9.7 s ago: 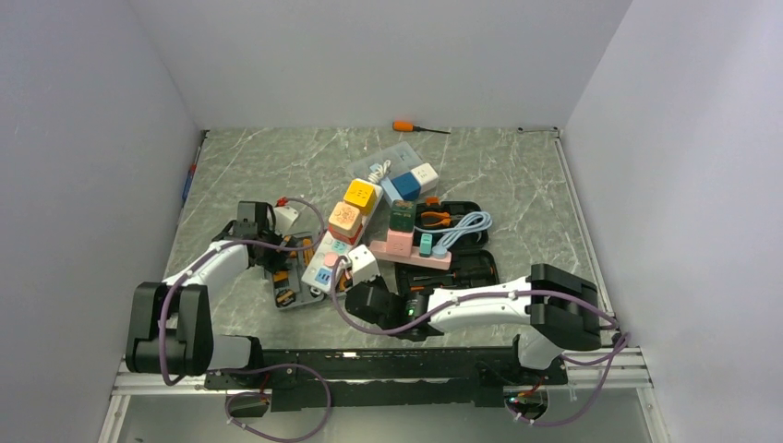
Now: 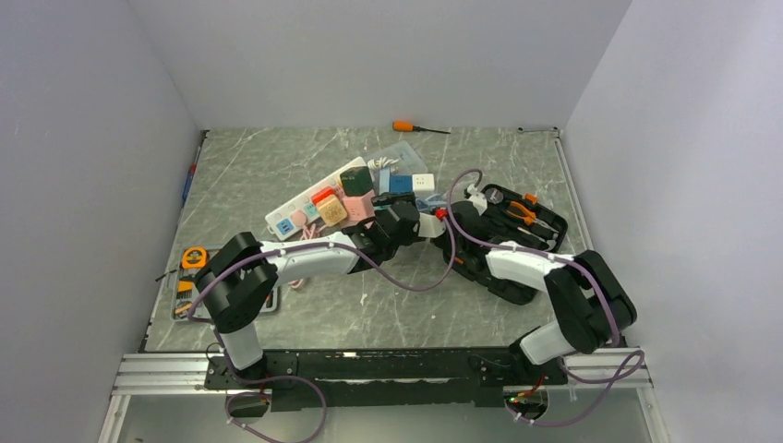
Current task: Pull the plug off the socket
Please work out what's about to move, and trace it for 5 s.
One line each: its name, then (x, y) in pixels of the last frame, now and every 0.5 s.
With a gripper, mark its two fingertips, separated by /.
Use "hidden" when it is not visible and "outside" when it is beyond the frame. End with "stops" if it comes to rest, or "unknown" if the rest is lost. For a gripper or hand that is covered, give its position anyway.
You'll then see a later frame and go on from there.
white power strip: (318, 199) (324, 202) (329, 205) (332, 207) (335, 209) (336, 213) (338, 219) (339, 225) (341, 231) (342, 237) (343, 243)
round pink plug: (298, 218) (304, 222) (310, 227) (312, 228) (313, 228) (316, 232) (319, 239) (322, 245) (326, 252) (329, 258) (332, 265)
coiled pink cable: (303, 255) (309, 256) (315, 257) (314, 261) (311, 265) (315, 271) (322, 278) (328, 285) (334, 292) (341, 298) (347, 305)
pink power strip: (374, 225) (383, 236) (393, 247) (391, 254) (387, 260) (388, 265) (391, 269) (394, 273) (397, 278) (400, 282) (404, 286)
yellow cube adapter: (347, 186) (355, 188) (363, 189) (367, 195) (371, 201) (373, 205) (375, 209) (376, 212) (378, 215) (379, 218) (381, 221)
red cube adapter: (324, 198) (330, 202) (336, 206) (339, 210) (342, 213) (344, 217) (346, 222) (349, 227) (351, 232) (353, 237) (355, 241)
tan cube adapter: (332, 210) (339, 217) (346, 223) (348, 228) (348, 232) (351, 236) (355, 239) (359, 241) (363, 244) (367, 247) (371, 250)
dark green cube adapter: (356, 181) (367, 194) (379, 207) (382, 215) (385, 221) (388, 225) (392, 229) (395, 233) (399, 237) (403, 241) (406, 245)
pink cube adapter: (358, 206) (369, 218) (379, 229) (380, 236) (378, 241) (380, 245) (383, 250) (386, 254) (389, 259) (392, 263) (395, 268)
small teal adapter: hidden hidden hidden hidden (396, 257) (399, 260) (403, 264) (406, 268) (410, 272) (414, 276) (417, 281)
blue cube adapter: (400, 185) (405, 189) (409, 194) (413, 200) (417, 207) (418, 210) stops
white cube adapter: (423, 184) (426, 189) (429, 195) (434, 203) (439, 211) stops
light blue power strip: (384, 188) (388, 192) (392, 195) (397, 202) (401, 208) (403, 212) (403, 213) (403, 215) stops
coiled light blue cable: (431, 203) (437, 216) (444, 228) (443, 240) (441, 251) (442, 256) (443, 258) (445, 260) (447, 262) stops
bundled white cable: (383, 163) (388, 164) (392, 165) (398, 171) (404, 179) (405, 183) (404, 185) (403, 188) (402, 190) stops
black tool case: (504, 242) (514, 243) (525, 245) stops
clear plastic organizer box: (394, 168) (393, 168) (392, 168) (391, 168) (391, 168) (384, 166) (374, 165) (363, 163) (353, 161) (342, 159) (332, 158)
robot's left gripper: (388, 195)/(395, 220) (391, 200)/(398, 225) (408, 225)/(412, 251) (388, 187)/(406, 221) (316, 174)/(342, 200) (297, 214)/(322, 234) (324, 237)/(340, 254) (318, 208)/(340, 228) (304, 197)/(330, 215) (309, 194)/(332, 215) (309, 186)/(329, 210)
robot's right gripper: (430, 234)/(430, 234) (455, 257)/(455, 258) (475, 250)/(483, 256) (475, 221)/(494, 236) (464, 206)/(484, 220) (452, 197)/(474, 210) (439, 153)/(460, 164) (430, 165)/(442, 171) (413, 164)/(422, 167) (371, 174)/(386, 180) (428, 162)/(442, 170)

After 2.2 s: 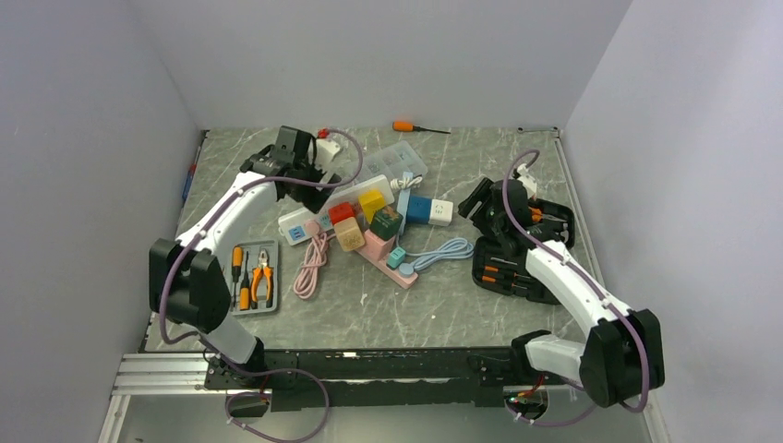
white power strip: (335, 209) (337, 215) (338, 221) (340, 227) (341, 233) (342, 239) (344, 245) (345, 251) stops
round pink plug: (313, 228) (317, 234) (320, 241) (323, 247) (327, 254) (330, 260) (333, 267) (337, 273) stops
coiled pink cable: (311, 267) (317, 273) (324, 280) (330, 287) (336, 294) (343, 300) (349, 307) (355, 314) stops
pink power strip: (385, 262) (389, 266) (392, 271) (395, 275) (398, 279) (401, 283) (405, 288) (408, 292) stops
yellow cube adapter: (372, 203) (374, 206) (375, 210) (377, 213) (378, 216) (380, 219) (381, 222) stops
red cube adapter: (343, 214) (345, 219) (347, 224) (349, 229) (352, 233) (354, 238) (356, 243) (358, 248) stops
tan cube adapter: (349, 234) (353, 237) (357, 239) (361, 242) (365, 245) (369, 248) (373, 251) (377, 254) stops
dark green cube adapter: (385, 223) (389, 227) (393, 230) (396, 234) (400, 238) (404, 242) (407, 246) (411, 250) stops
pink cube adapter: (378, 242) (381, 247) (384, 251) (387, 256) (390, 260) (393, 265) (396, 269) (399, 274) stops
small teal adapter: (396, 257) (400, 261) (404, 265) (407, 269) (411, 274) (415, 278) (418, 282) (422, 286) (425, 289) hidden hidden
coiled light blue cable: (440, 255) (442, 257) (444, 259) (446, 261) (447, 263) (449, 265) (451, 267) stops
bundled white cable: (406, 181) (405, 183) (404, 186) (403, 188) (402, 191) (401, 193) (399, 195) stops
clear plastic organizer box: (391, 168) (381, 166) (370, 164) (360, 162) (349, 161) (339, 159) (328, 157) (318, 155) (309, 154) stops
robot's left gripper: (294, 184)/(321, 205) (301, 215)/(321, 232) (328, 253)/(345, 274) (308, 182)/(333, 201) (303, 194)/(329, 213) (311, 194)/(333, 217) (309, 181)/(329, 204) (290, 156)/(310, 177) (272, 151)/(294, 174) (274, 172)/(304, 194) (273, 243)/(300, 265)
robot's right gripper: (461, 205)/(482, 219) (447, 184)/(469, 196) (436, 152)/(456, 162) (428, 166)/(437, 171) (399, 168)/(407, 171) (385, 177)/(402, 184) (431, 161)/(445, 169) (443, 199)/(456, 206) (446, 198)/(463, 207) (407, 265)/(417, 264) (418, 319)/(422, 318)

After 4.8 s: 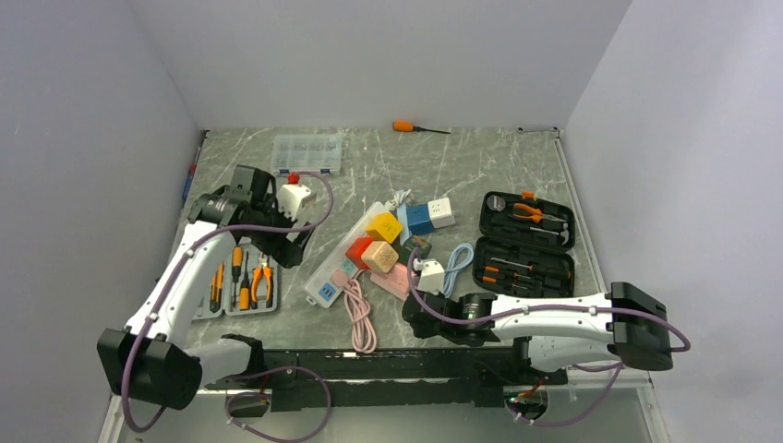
coiled pink cable: (360, 318) (360, 318) (360, 318) (360, 318) (360, 318) (360, 318) (361, 320) (358, 322) (345, 324) (332, 325) (327, 326)
pink power strip: (410, 295) (414, 288) (417, 283) (417, 283) (417, 283) (417, 283) (422, 283) (425, 284) (426, 288) (427, 293) (426, 295)
yellow cube adapter: (384, 228) (384, 228) (384, 228) (384, 228) (384, 229) (384, 229) (388, 232) (392, 235) (393, 238) stops
tan cube adapter: (379, 256) (380, 257) (380, 258) (380, 258) (380, 258) (380, 258) (385, 264) (388, 269) (388, 271) stops
blue cube adapter: (418, 218) (419, 216) (420, 215) (420, 215) (420, 215) (420, 215) (423, 216) (427, 219) (430, 224) (434, 230) (436, 233)
white cube adapter: (440, 212) (441, 210) (442, 208) (442, 208) (442, 208) (442, 208) (445, 211) (449, 215) (453, 221) (457, 227) (459, 230)
light blue power strip: (405, 224) (405, 223) (405, 221) (405, 221) (405, 221) (405, 221) (408, 221) (411, 223) (414, 227) (417, 232) (418, 234)
coiled light blue cable: (455, 268) (457, 260) (459, 253) (459, 253) (459, 252) (459, 252) (462, 250) (466, 250) (468, 256) (470, 262) (471, 264)
bundled white cable: (398, 199) (398, 199) (398, 198) (398, 198) (398, 198) (398, 198) (402, 198) (406, 200) (411, 205) (415, 209) (417, 212)
black tool case: (525, 245) (525, 245) (526, 245) (531, 245) (536, 246) stops
robot's left gripper: (274, 240)/(301, 261) (282, 246)/(308, 267) (283, 246)/(309, 268) (282, 248)/(307, 271) (290, 251)/(313, 274) (305, 264)/(325, 289) (308, 275)/(324, 298) (325, 284)/(328, 287) (327, 282)/(332, 287) (321, 271)/(326, 275) (316, 270)/(321, 274)
robot's right gripper: (411, 321)/(415, 320) (441, 300)/(443, 301) (451, 252)/(454, 253) (467, 258)/(468, 258) (487, 265)/(487, 265) (506, 267)/(506, 267) (470, 255)/(477, 258) (407, 277)/(428, 273) (362, 299)/(388, 288) (340, 311)/(365, 297) (331, 300)/(353, 286)

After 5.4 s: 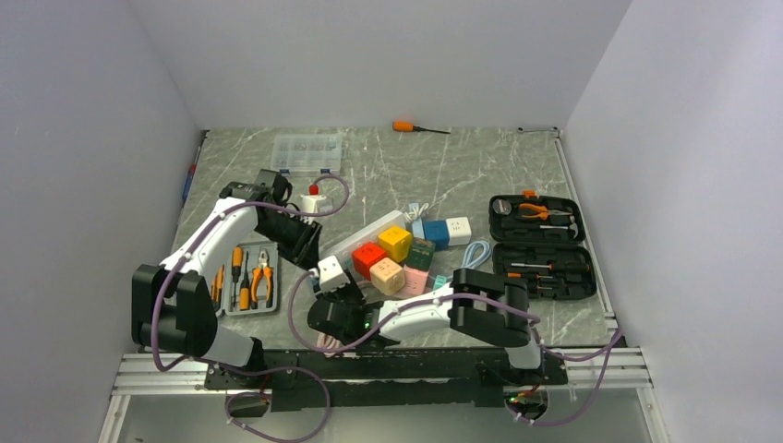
round pink plug: (339, 283) (349, 283) (354, 282) (360, 277) (356, 276) (347, 274) (349, 274) (352, 274) (353, 285) (354, 302) (351, 320)
coiled pink cable: (329, 328) (352, 332) (364, 331) (382, 324) (385, 323) (383, 318) (384, 318) (385, 318) (387, 330) (390, 350) (386, 363)
yellow cube adapter: (395, 242) (399, 240) (404, 237) (406, 231) (402, 233) (399, 232) (398, 229) (398, 226) (397, 221) (397, 215) (393, 213)
red cube adapter: (368, 258) (377, 257) (386, 254) (393, 246) (386, 247) (379, 250) (380, 245) (380, 241) (378, 238) (375, 236) (369, 235)
tan cube adapter: (387, 275) (398, 274) (407, 269) (412, 257) (407, 252) (399, 247) (397, 243) (396, 238) (394, 233) (393, 228) (387, 231)
blue cube adapter: (436, 233) (437, 231) (437, 230) (438, 228) (434, 228) (431, 228) (431, 228) (432, 228) (432, 225) (431, 221) (430, 216)
white cube adapter: (459, 230) (459, 228) (459, 226) (460, 223) (455, 220) (453, 220) (453, 220) (454, 220) (454, 218) (453, 214) (451, 209)
bundled white cable: (417, 212) (417, 211) (416, 209) (417, 206) (412, 208) (409, 210) (409, 209) (410, 208) (410, 205) (411, 199) (407, 195)
robot's left gripper: (316, 269)/(321, 273) (316, 261)/(328, 269) (294, 229)/(307, 268) (315, 246)/(309, 267) (329, 263)/(322, 280) (332, 267)/(324, 287) (330, 274)/(327, 281) (332, 274)/(328, 280) (336, 277)/(331, 283) (336, 269)/(331, 274) (331, 256)/(327, 261)
robot's right gripper: (333, 287)/(345, 280) (346, 286)/(351, 283) (353, 286)/(358, 283) (359, 286)/(364, 282) (359, 290)/(363, 285) (354, 294)/(358, 289) (353, 292)/(356, 287) (353, 290)/(357, 286) (358, 282)/(363, 277) (358, 301)/(362, 295) (352, 332)/(371, 312)

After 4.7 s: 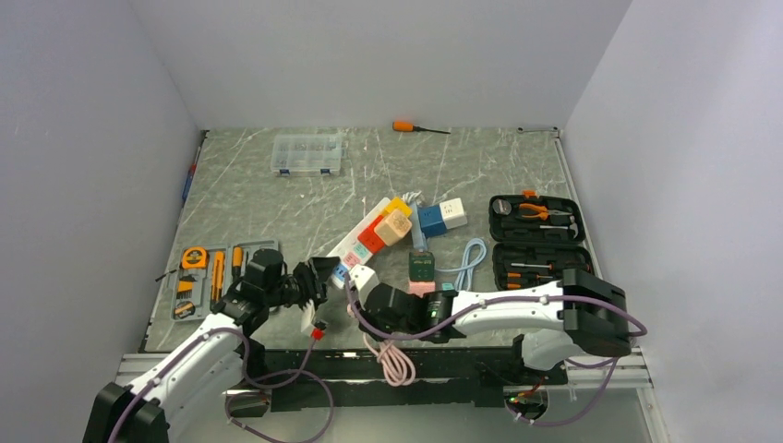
white power strip: (362, 242) (358, 240) (361, 245) (361, 245) (361, 245) (361, 245) (348, 237) (332, 227) (324, 223) stops
round pink plug: (355, 310) (347, 327) (345, 333) (345, 333) (345, 333) (345, 333) (347, 331) (350, 328) stops
yellow cube adapter: (396, 212) (390, 214) (395, 226) (395, 226) (395, 227) (395, 227) (385, 224) (372, 219) (366, 217) stops
red cube adapter: (373, 235) (366, 236) (378, 250) (378, 251) (378, 251) (378, 251) (365, 244) (347, 235) (339, 231) stops
tan cube adapter: (393, 226) (383, 234) (397, 264) (398, 264) (398, 264) (398, 264) (382, 260) (362, 254) (352, 251) stops
blue cube adapter: (431, 219) (429, 215) (432, 214) (432, 214) (432, 214) (432, 214) (426, 211) (418, 207) stops
white cube adapter: (453, 213) (450, 207) (454, 209) (454, 209) (454, 209) (454, 209) (448, 205) (439, 200) stops
light blue power strip: (417, 228) (414, 223) (416, 221) (416, 221) (416, 221) (416, 221) (411, 219) (403, 215) stops
coiled light blue cable: (470, 263) (470, 263) (470, 263) (470, 263) (470, 263) (470, 263) (465, 256) (459, 247) stops
bundled white cable: (411, 197) (405, 194) (410, 193) (410, 193) (410, 193) (410, 193) (403, 191) (393, 188) stops
robot's left gripper: (337, 261)/(332, 266) (331, 255)/(326, 261) (320, 245)/(303, 266) (316, 189)/(310, 225) (348, 196)/(360, 227) (359, 209)/(374, 234) (357, 208)/(369, 223) (322, 197)/(340, 212) (317, 191)/(336, 218) (310, 198)/(326, 231) (308, 201)/(324, 234)
robot's right gripper: (361, 324)/(365, 319) (357, 327)/(378, 308) (398, 313)/(422, 308) (426, 318)/(449, 325) (443, 308)/(465, 320) (447, 310)/(468, 321) (451, 304)/(469, 315) (457, 282)/(472, 292) (437, 287)/(460, 297) (395, 303)/(425, 307) (380, 294)/(410, 302)

